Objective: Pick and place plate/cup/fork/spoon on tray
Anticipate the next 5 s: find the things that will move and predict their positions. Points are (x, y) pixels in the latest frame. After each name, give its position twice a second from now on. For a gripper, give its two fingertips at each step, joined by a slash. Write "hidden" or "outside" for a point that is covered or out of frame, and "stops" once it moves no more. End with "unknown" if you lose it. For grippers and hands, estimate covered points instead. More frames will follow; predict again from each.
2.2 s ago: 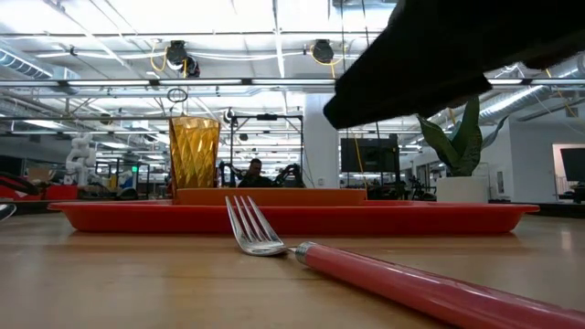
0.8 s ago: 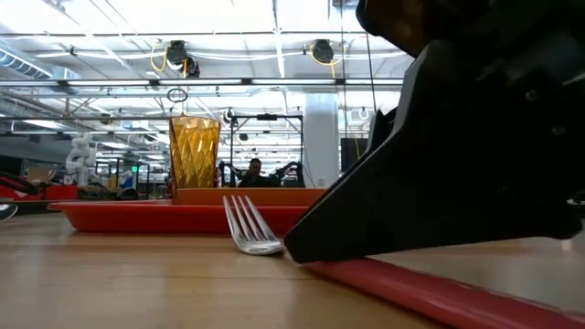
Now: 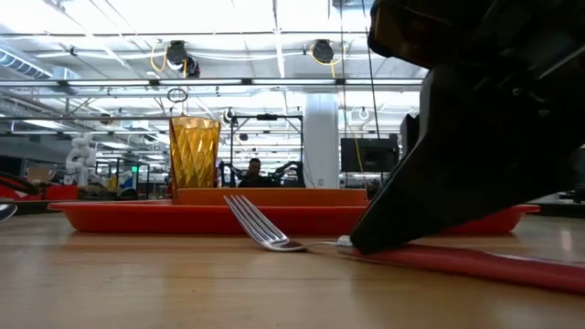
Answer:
fork with red handle: (416, 255) (416, 256) (413, 252) (408, 209) (402, 166) (402, 114) (409, 104) (399, 116) (373, 124) (358, 119) (364, 117)
robot's right gripper: (360, 231)/(360, 229) (338, 218)/(344, 220) (344, 248)/(347, 245) (351, 241)/(352, 241) (344, 151)/(345, 154) (352, 84)/(352, 86) (377, 93)/(377, 95) (366, 110)/(367, 111) (345, 116)/(346, 117) (331, 113)/(333, 115) (325, 122)/(327, 123)

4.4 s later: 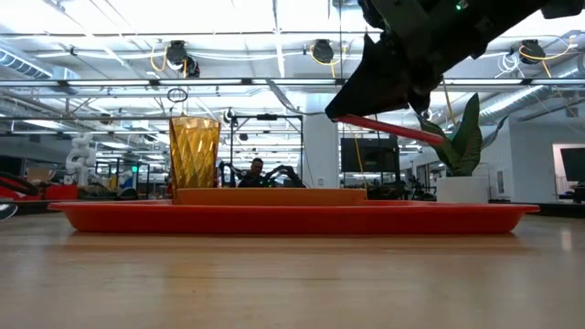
fork with red handle: (357, 120) (363, 118) (368, 115) (374, 113) (395, 126) (404, 155) (400, 157) (396, 158) (394, 167) (393, 182) (393, 197)
robot's right gripper: (332, 112)/(333, 114) (326, 120)/(328, 121) (327, 118)/(328, 119) (354, 110)/(356, 111) (376, 123)/(378, 124) (384, 149)/(386, 150) (377, 149)/(379, 151) (379, 146)/(381, 148) (382, 160)/(384, 162) (382, 186)/(384, 188) (382, 192)/(386, 194)

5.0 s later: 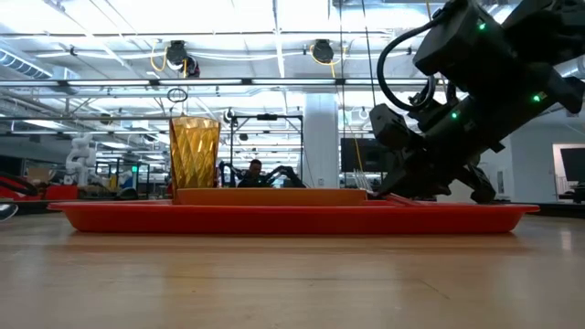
robot's right gripper: (382, 192)/(386, 194) (383, 193)/(388, 196) (383, 193)/(388, 196) (383, 193)/(388, 196) (378, 195)/(391, 202) (381, 152)/(392, 165) (427, 172)/(424, 173) (424, 196)/(424, 196) (429, 210)/(429, 210) (414, 209)/(414, 209) (412, 208)/(412, 207)

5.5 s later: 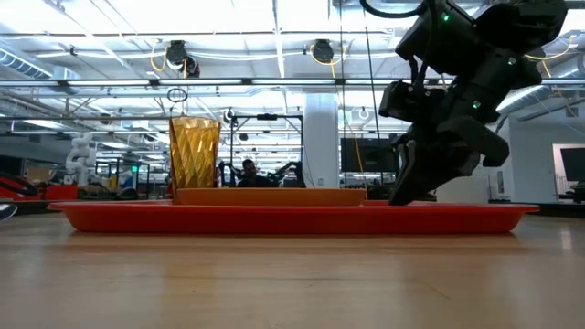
robot's right gripper: (392, 204)/(392, 204) (421, 205)/(421, 205) (406, 211)/(406, 211) (395, 212)/(395, 212) (392, 210)/(392, 210) (378, 199)/(378, 199) (386, 206)/(386, 206) (384, 205)/(384, 205) (381, 212)/(381, 212) (380, 204)/(380, 204) (374, 127)/(374, 127)

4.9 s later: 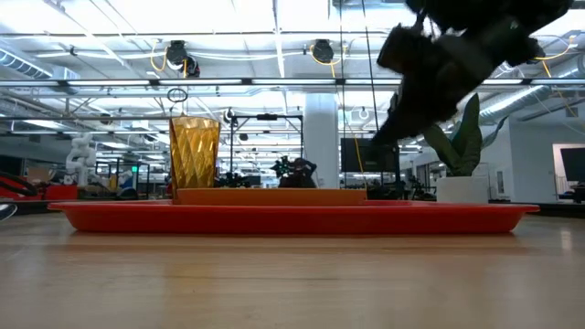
spoon with yellow handle: (5, 212) (5, 212) (5, 212) (5, 212) (5, 212) (5, 212) (9, 215) (13, 217) (14, 217) (16, 217) hidden
robot's left gripper: outside outside outside outside outside outside outside outside outside outside/(4, 239) outside
robot's right gripper: (372, 144)/(372, 144) (386, 102)/(386, 102) (383, 98)/(383, 98) (370, 102)/(370, 102) (348, 76)/(348, 76) (333, 36)/(333, 36) (331, 33)/(331, 33) (331, 30)/(331, 30) (331, 36)/(331, 36) (332, 41)/(332, 41) (332, 43)/(332, 43)

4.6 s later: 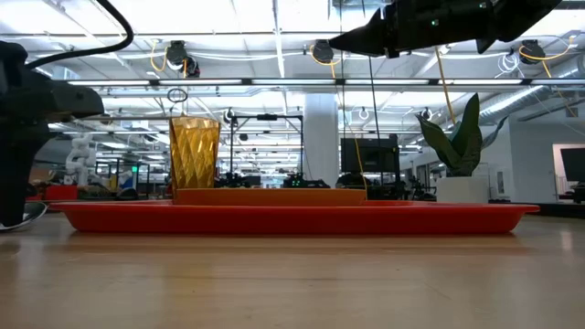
spoon with yellow handle: (16, 217) hidden hidden hidden hidden (4, 210) (18, 217) (27, 196) (26, 180) (53, 107) (135, 41)
robot's left gripper: outside/(3, 240) outside outside outside outside outside outside outside outside (49, 113)/(49, 113) (153, 23)/(153, 23)
robot's right gripper: (332, 43)/(332, 43) (332, 43)/(332, 43) (332, 45)/(332, 45) (332, 45)/(332, 45) (332, 46)/(332, 46) (332, 47)/(332, 47) (332, 47)/(332, 47) (332, 43)/(332, 43) (335, 45)/(335, 45) (334, 46)/(334, 46) (312, 46)/(312, 46)

